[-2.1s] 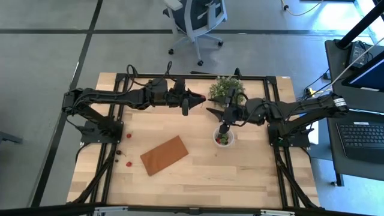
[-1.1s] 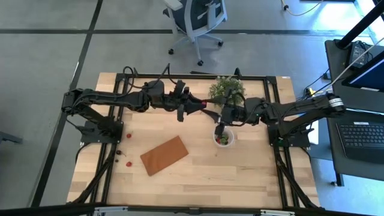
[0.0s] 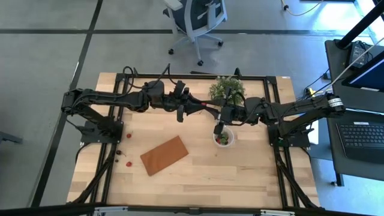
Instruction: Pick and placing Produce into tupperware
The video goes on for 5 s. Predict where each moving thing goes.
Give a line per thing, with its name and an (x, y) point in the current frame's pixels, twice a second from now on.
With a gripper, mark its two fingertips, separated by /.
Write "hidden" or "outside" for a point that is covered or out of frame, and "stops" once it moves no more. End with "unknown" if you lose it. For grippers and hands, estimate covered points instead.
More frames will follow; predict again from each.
pink-red radish: (203, 104) (204, 104) (207, 110) hidden hidden (219, 137) stops
robot's left gripper: (206, 103)/(206, 106) (205, 105)/(206, 109) (196, 108)/(199, 112) (188, 109)/(192, 113) (188, 109)/(192, 113) (188, 110)/(192, 113) (186, 111)/(190, 115) (180, 117)/(185, 121) (155, 127)/(161, 131) (136, 124)/(143, 129) (130, 130)/(136, 134)
robot's right gripper: (201, 107)/(201, 104) (201, 108)/(201, 105) (204, 109)/(204, 107) (214, 130)/(214, 127) (221, 134)/(222, 132) (222, 136)/(222, 133) (222, 138)/(222, 132) (218, 131)/(218, 122) (222, 122)/(222, 112) (214, 115)/(215, 106) (209, 115)/(210, 107)

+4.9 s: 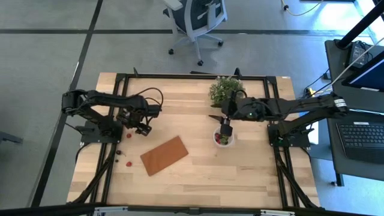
small red berry: (129, 136) (129, 136) (129, 136) (129, 136) (130, 136) (167, 132) (202, 116) (206, 117) (208, 118) stops
robot's left gripper: (128, 129)/(135, 133) (129, 131)/(135, 134) (132, 130)/(134, 132) (131, 132)/(131, 132) (132, 133)/(132, 133) (167, 129)/(167, 129) (199, 114)/(199, 114) (204, 117)/(204, 117) stops
robot's right gripper: (209, 116)/(211, 107) (208, 116)/(210, 107) (208, 116)/(210, 107) (208, 116)/(210, 107) (208, 116)/(210, 107) (209, 117)/(211, 108) (208, 124)/(208, 115) (205, 122)/(206, 113) (205, 122)/(206, 113) (205, 119)/(205, 116) (206, 119)/(206, 117)

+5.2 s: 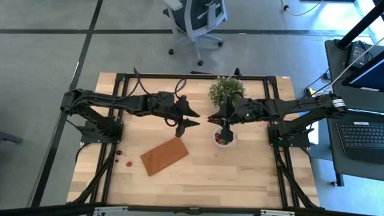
robot's left gripper: (200, 117)/(200, 123) (169, 127)/(174, 134) (157, 135)/(163, 142) (142, 140)/(149, 146) (131, 150)/(139, 157) (125, 161)/(133, 167) (125, 161)/(133, 167) (127, 163)/(132, 167) (127, 163)/(131, 166) (129, 163)/(132, 165) (145, 152)/(147, 154)
robot's right gripper: (208, 121)/(208, 119) (222, 130)/(223, 128) (222, 137)/(222, 135) (222, 139)/(222, 136) (222, 140)/(223, 132) (217, 137)/(218, 129) (216, 136)/(217, 128) (216, 136)/(217, 128) (215, 136)/(216, 128) (215, 136)/(216, 128) (212, 136)/(213, 128)

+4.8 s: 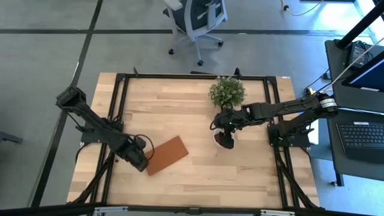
red strawberry: hidden hidden (181, 118) (185, 115) (188, 113) (191, 110) (191, 109) stops
robot's left gripper: (134, 160)/(137, 162) (163, 137)/(165, 139) (184, 117)/(185, 119) (194, 114)/(194, 116) (195, 110)/(194, 112) (194, 109)/(194, 111) (194, 108)/(194, 110) (194, 108)/(194, 110) (194, 108)/(194, 110) (194, 106)/(194, 108) (195, 109)/(194, 115)
robot's right gripper: (215, 136)/(216, 128) (203, 134)/(202, 125) (193, 122)/(193, 112) (192, 119)/(192, 108) (192, 119)/(192, 108) (191, 119)/(191, 108) (190, 115)/(191, 104) (190, 113)/(192, 102) (190, 112)/(191, 104) (191, 110)/(191, 105) (191, 108)/(191, 104)

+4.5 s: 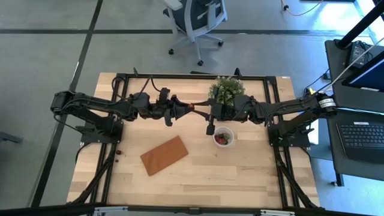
robot's left gripper: (194, 106)/(194, 108) (195, 109)/(194, 115) (195, 110)/(193, 117) (195, 111)/(193, 117) (195, 107)/(194, 112) (194, 107)/(194, 110) (194, 108)/(194, 110) (194, 107)/(194, 111) (194, 108)/(193, 111) (194, 104)/(193, 107) (194, 108)/(194, 111)

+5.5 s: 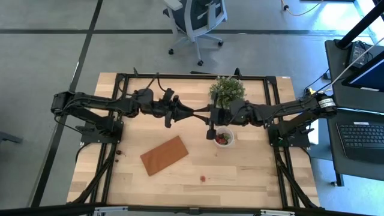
red strawberry: (203, 178) (211, 195) (215, 193) (215, 193) (215, 193) hidden hidden hidden hidden hidden hidden
robot's left gripper: (194, 111)/(194, 114) (194, 112)/(194, 115) (194, 114)/(193, 117) (189, 124)/(188, 127) (175, 122)/(177, 126) (175, 127)/(177, 130) stops
robot's right gripper: (192, 114)/(192, 111) (192, 114)/(192, 111) (193, 119)/(193, 114) (213, 153)/(209, 138) (215, 178)/(212, 163) (214, 197)/(210, 184) (214, 199)/(210, 187) (215, 195)/(213, 185) (215, 194)/(213, 187) (215, 193)/(214, 188) (219, 162)/(219, 157)

